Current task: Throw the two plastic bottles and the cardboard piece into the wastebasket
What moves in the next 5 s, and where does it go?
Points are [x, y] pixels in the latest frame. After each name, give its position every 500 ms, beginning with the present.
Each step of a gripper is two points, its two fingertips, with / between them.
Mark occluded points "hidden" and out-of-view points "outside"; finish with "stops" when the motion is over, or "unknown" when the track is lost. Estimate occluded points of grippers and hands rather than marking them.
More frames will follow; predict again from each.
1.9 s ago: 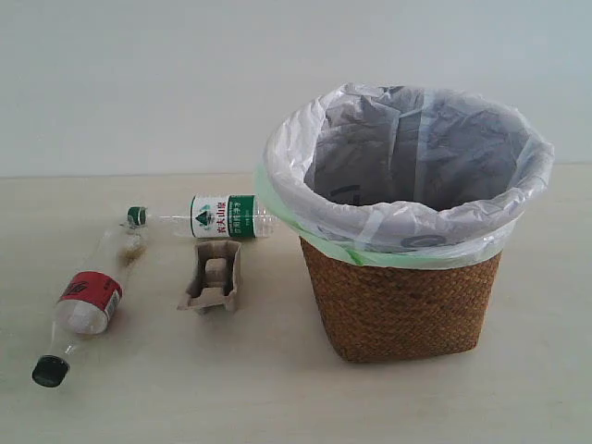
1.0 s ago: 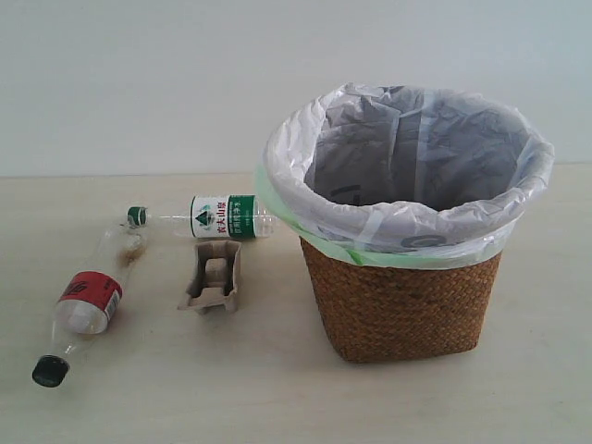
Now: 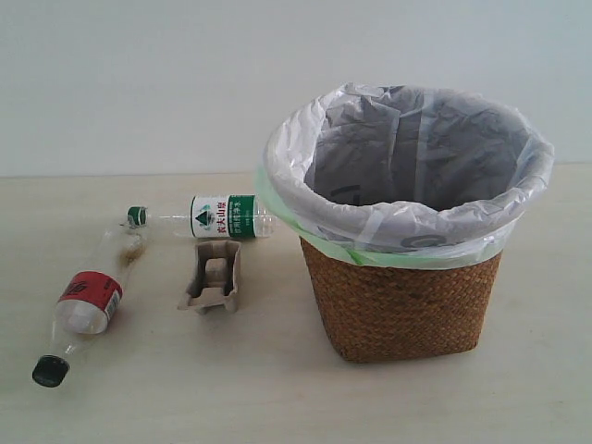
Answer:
red-label plastic bottle: [92, 298] [92, 298] [92, 298] [92, 298] [92, 298] [92, 298] [92, 298] [90, 300] [65, 225] hidden [6, 22]
black robot gripper: outside outside outside [11, 227]/[93, 220] [44, 252]/[123, 256] [61, 276]/[138, 285] [64, 289]/[140, 297] [80, 292]/[126, 298] [57, 220]/[106, 224] outside [2, 102]/[7, 98]

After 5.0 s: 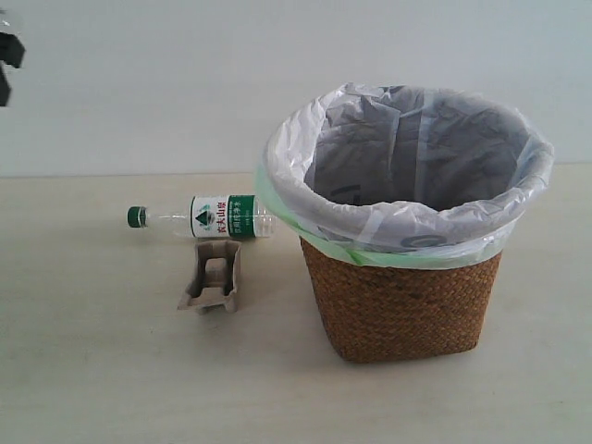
red-label plastic bottle: [6, 22] [107, 357] [93, 413] [62, 426] [46, 434] hidden hidden hidden [178, 350] [188, 334] [193, 327]
black robot gripper: [2, 102]/[7, 98] outside outside [195, 285]/[205, 237] [165, 316]/[177, 270] [80, 398]/[103, 354] [45, 442]/[68, 377] [67, 435]/[81, 338] [102, 423]/[115, 300] [175, 410]/[203, 272] [179, 396]/[219, 252]

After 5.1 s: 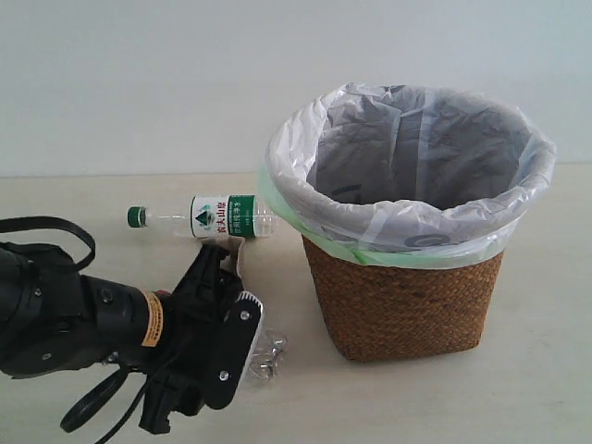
red-label plastic bottle: [193, 327] [190, 333] [103, 173] hidden hidden [3, 92] [287, 23] [332, 153] [365, 211] [375, 220] [379, 224]
black robot gripper: [176, 393]/[218, 248] [180, 398]/[224, 265] [123, 225]/[162, 139] outside outside [30, 48]/[41, 17] outside outside outside [130, 154]/[211, 171] [172, 230]/[248, 237]

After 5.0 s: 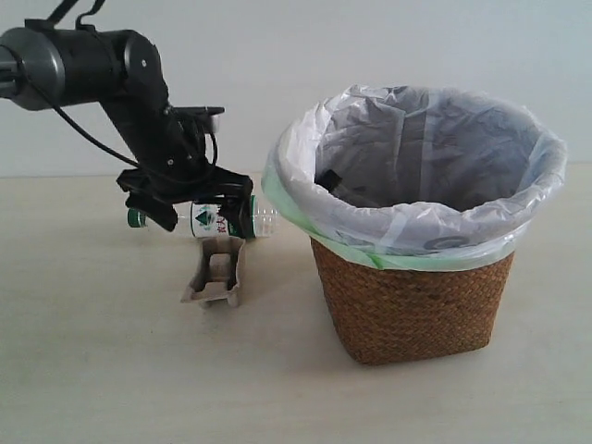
brown cardboard piece: [217, 272] [217, 272] [188, 266] [111, 164] hidden [122, 86] [276, 139] [431, 192] [417, 208] [412, 215] [412, 215]
black robot gripper: [172, 230]/[248, 237] [191, 276]/[257, 284] [199, 272]/[216, 281] [98, 134]/[132, 140] [22, 23]/[74, 23] [109, 74]/[148, 79] [168, 91]/[194, 87] [228, 109]/[240, 96] [222, 205]/[225, 174] [231, 250]/[228, 210] outside

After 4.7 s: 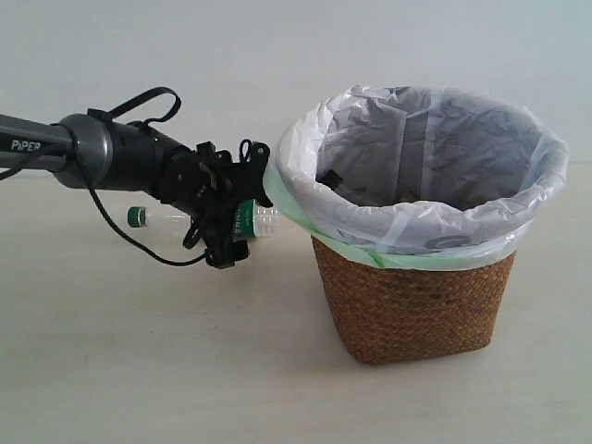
green-label plastic bottle: [207, 216] hidden hidden hidden hidden [434, 140] [438, 195] stops
black robot gripper: [237, 259]/[233, 215] outside outside outside [4, 11]/[14, 9] outside outside [166, 211]/[181, 195] [114, 179]/[128, 163] [68, 80]/[75, 59] outside

